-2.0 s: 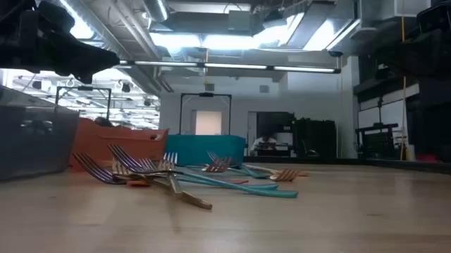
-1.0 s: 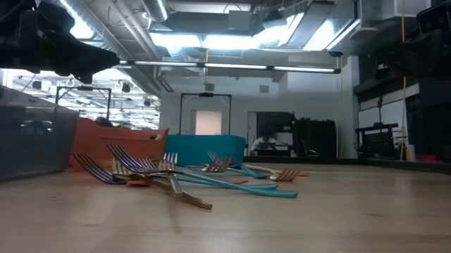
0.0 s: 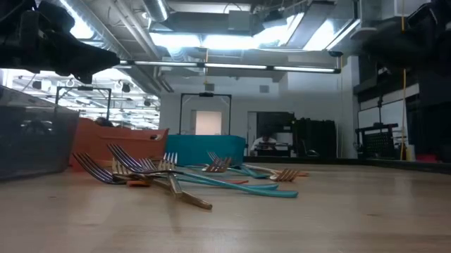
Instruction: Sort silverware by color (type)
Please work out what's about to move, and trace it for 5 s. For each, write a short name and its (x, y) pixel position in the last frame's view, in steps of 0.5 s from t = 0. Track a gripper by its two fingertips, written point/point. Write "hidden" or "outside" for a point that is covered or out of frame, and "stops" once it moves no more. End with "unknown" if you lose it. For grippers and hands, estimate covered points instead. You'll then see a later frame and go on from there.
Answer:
robot's right gripper: (369, 40)/(363, 46) (376, 13)/(357, 33) (339, 30)/(329, 46) (294, 85)/(294, 91) (273, 132)/(275, 131) (269, 157)/(271, 152) (262, 171)/(266, 165) (261, 175)/(264, 171) stops

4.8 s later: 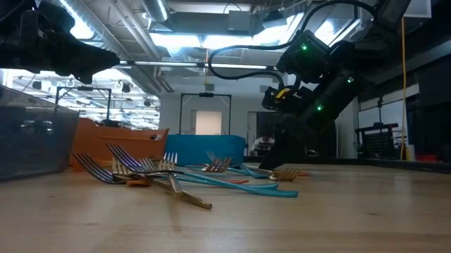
fork with orange-red handle: (256, 167) (256, 167) (255, 146) (253, 126) (246, 94) (227, 46) (225, 66) (218, 105) (216, 126) (219, 133) (219, 138)
robot's right gripper: (263, 175)/(264, 174) (263, 175)/(264, 174) (264, 174)/(264, 174) (262, 148)/(262, 148) (243, 94)/(243, 94) (224, 41)/(225, 41) (225, 66)/(225, 66) (219, 116)/(220, 116) (219, 124)/(219, 124) (223, 135)/(223, 135) (223, 135)/(223, 135)

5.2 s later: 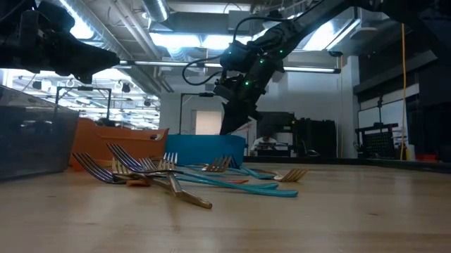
robot's left gripper: (119, 60)/(116, 57) (119, 60)/(116, 56) (119, 59)/(116, 56) (120, 56)/(118, 50) (127, 35)/(125, 29) (162, 39)/(163, 33) (169, 76)/(171, 71) (142, 126)/(145, 125) (134, 154)/(137, 155) (136, 155)/(139, 157) (136, 158)/(139, 159)
robot's right gripper: (222, 134)/(223, 135) (220, 133)/(223, 134) (219, 128)/(222, 130) (228, 76)/(230, 78) (258, 16)/(259, 19) (307, 27)/(306, 28) (320, 57)/(318, 58) stops

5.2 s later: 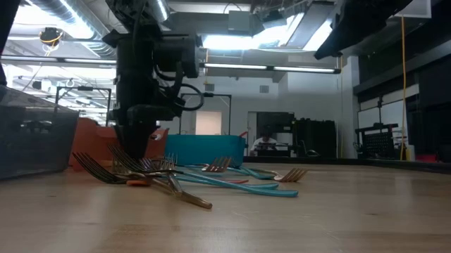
fork with wide red handle: (134, 166) (134, 166) (134, 166) (139, 150) (147, 123) (219, 76) (242, 39) (247, 23) (251, 10) stops
robot's left gripper: (134, 165)/(137, 167) (133, 167)/(136, 169) (134, 169)/(134, 169) (136, 160)/(136, 160) (172, 117)/(172, 117) (230, 65)/(230, 65) (249, 22)/(249, 22) outside stops
robot's right gripper: (317, 56)/(315, 58) (316, 55)/(314, 57) (316, 55)/(314, 57) (316, 55)/(314, 57) (313, 52)/(312, 54) (290, 23)/(290, 26) (269, 9)/(274, 20) (251, 5)/(252, 19) (247, 3)/(247, 15) (247, 10)/(247, 10) (247, 12)/(247, 12)

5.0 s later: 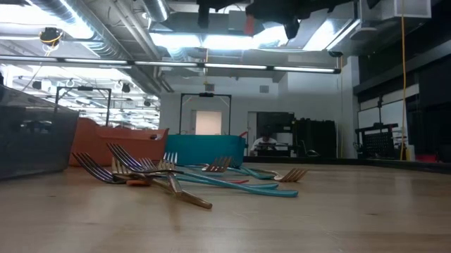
fork with wide red handle: (250, 11) (256, 17) (262, 18) (255, 46) (243, 77) (234, 98) (226, 119) (223, 123) (222, 122) (221, 121) (217, 120)
robot's left gripper: outside (253, 6)/(256, 1) (236, 55)/(238, 52) (210, 85)/(212, 83) stops
robot's right gripper: (247, 12)/(247, 12) (254, 21)/(254, 21) (261, 21)/(261, 21) (253, 53)/(253, 53) (236, 96)/(236, 96) (230, 119)/(230, 119) (232, 127)/(232, 127) (230, 130)/(230, 130) (216, 108)/(216, 108) (232, 127)/(232, 127) (229, 127)/(229, 127)

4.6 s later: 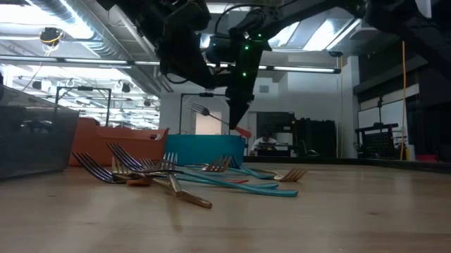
fork with wide red handle: (221, 121) (217, 119) (215, 119) (220, 123) (226, 128) (227, 133) (220, 138) (214, 143) stops
robot's left gripper: (209, 86)/(212, 84) (209, 86)/(212, 84) (209, 86)/(212, 83) (209, 86)/(212, 84) (210, 86)/(212, 83) (210, 86)/(212, 83) (210, 86)/(212, 83) (210, 86)/(212, 83) (208, 87)/(211, 84) (204, 85)/(206, 82) (200, 77)/(201, 74)
robot's right gripper: (232, 128)/(232, 128) (228, 127)/(228, 127) (222, 125)/(222, 125) (232, 125)/(232, 125) (245, 134)/(245, 134) (239, 136)/(239, 136) (237, 136)/(237, 135) (233, 135)/(232, 132) (245, 120)/(244, 116) (263, 80)/(262, 78) (292, 57)/(292, 55)

